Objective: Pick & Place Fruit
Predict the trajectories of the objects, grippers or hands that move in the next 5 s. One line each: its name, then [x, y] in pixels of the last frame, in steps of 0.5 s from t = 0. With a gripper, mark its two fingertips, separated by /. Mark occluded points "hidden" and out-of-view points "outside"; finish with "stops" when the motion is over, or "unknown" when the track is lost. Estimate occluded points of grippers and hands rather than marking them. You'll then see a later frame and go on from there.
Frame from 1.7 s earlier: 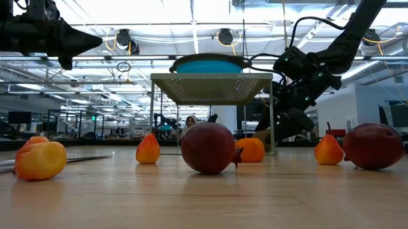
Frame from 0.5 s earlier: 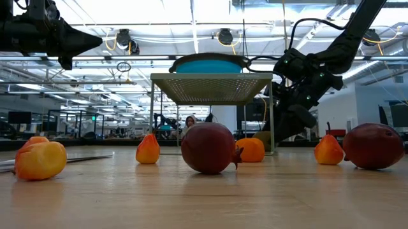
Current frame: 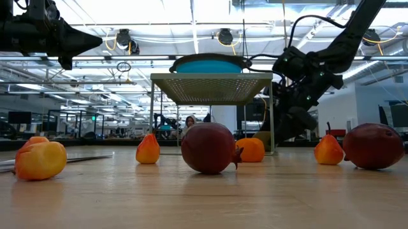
brown kiwi: [265, 141] [264, 141] [264, 141] [272, 141] [280, 125] [283, 99] [286, 73] [287, 46] [287, 19] hidden hidden
robot's left gripper: [103, 41]/[103, 40] [103, 41]/[103, 40] [103, 41]/[103, 40] [103, 41]/[103, 40] [103, 41]/[103, 40] [103, 41]/[103, 40] [102, 33]/[102, 32] [100, 22]/[100, 22] stops
robot's right gripper: [266, 143]/[258, 136] [266, 143]/[257, 136] [268, 145]/[262, 141] [272, 146]/[267, 142] [290, 128]/[286, 124] [296, 100]/[294, 96] [289, 76]/[291, 75] [278, 38]/[279, 48] [289, 8]/[284, 29] outside outside

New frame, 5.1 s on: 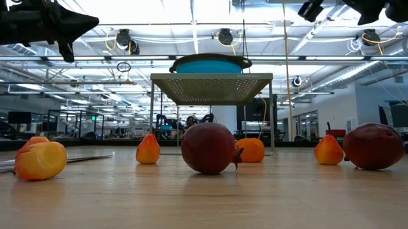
robot's left gripper: [99, 20]/[99, 19] [109, 26]/[106, 15] [122, 16]/outside outside outside outside outside outside outside outside outside
robot's right gripper: outside outside outside outside outside outside/[257, 1] outside/[263, 8] outside/[264, 9] outside/[264, 9] outside/[264, 10] outside/[259, 18]

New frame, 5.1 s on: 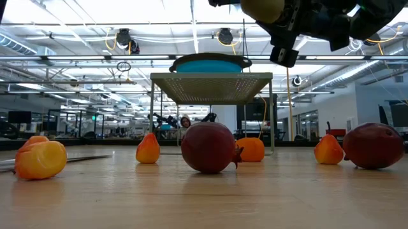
brown kiwi: [262, 4] [259, 3] [259, 4] [259, 4] [258, 5] [247, 5] [224, 4] [202, 8] [190, 12] hidden hidden
robot's left gripper: outside [264, 0]/outside outside outside [262, 0]/outside outside outside [202, 4]/[206, 1] [191, 12]/[198, 5] [187, 20]/[196, 9] [199, 3]/outside
robot's right gripper: outside/[257, 20] outside/[254, 18] outside/[254, 18] outside/[254, 20] outside/[253, 21] outside/[254, 26] outside/[251, 30] [258, 6]/[252, 23] [256, 17]/[255, 18] stops

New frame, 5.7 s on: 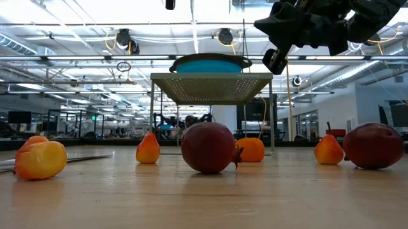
brown kiwi: hidden hidden hidden hidden hidden [193, 12] [201, 23] [210, 39] [210, 45] stops
robot's left gripper: outside outside outside outside outside [192, 11]/[197, 6] [204, 21]/[211, 16] [211, 39]/[219, 35] [211, 43]/[219, 38] [209, 49]/[216, 44] [212, 46]/[220, 41]
robot's right gripper: [255, 24]/[255, 24] [255, 24]/[255, 24] [255, 24]/[255, 24] [255, 24]/[255, 24] [255, 24]/[255, 24] [253, 26]/[253, 26] [254, 26]/[254, 26] [264, 35]/[264, 35] [285, 33]/[285, 33] [300, 33]/[300, 33] [310, 38]/[310, 38]

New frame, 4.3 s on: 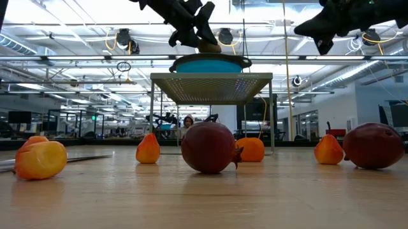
robot's left gripper: [209, 47]/[217, 42] [212, 46]/[220, 41] [212, 46]/[220, 42] [209, 50]/[218, 46] [208, 53]/[216, 49] [207, 52]/[219, 46] [200, 14]/[210, 2] outside outside outside outside
robot's right gripper: [295, 31]/[295, 31] [307, 38]/[307, 38] [313, 50]/[313, 50] [309, 60]/[309, 60] [308, 56]/[308, 56] stops

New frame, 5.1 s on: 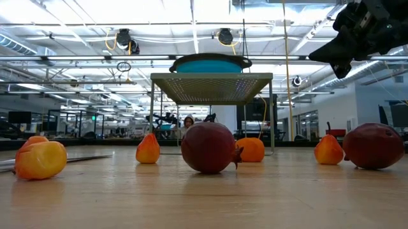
dark red pomegranate: [209, 148] [209, 148] [209, 148] [209, 148] [209, 148] [209, 148] [209, 148] [209, 148] [209, 148] [214, 132] [220, 110]
robot's left gripper: outside outside [223, 48]/[223, 48] [224, 63]/[226, 60] [216, 77]/[236, 46] [211, 87]/[230, 52] [207, 104]/[223, 80] [216, 112]/[234, 94] [213, 152]/[226, 152] [217, 163]/[230, 167] [222, 164]/[229, 164]

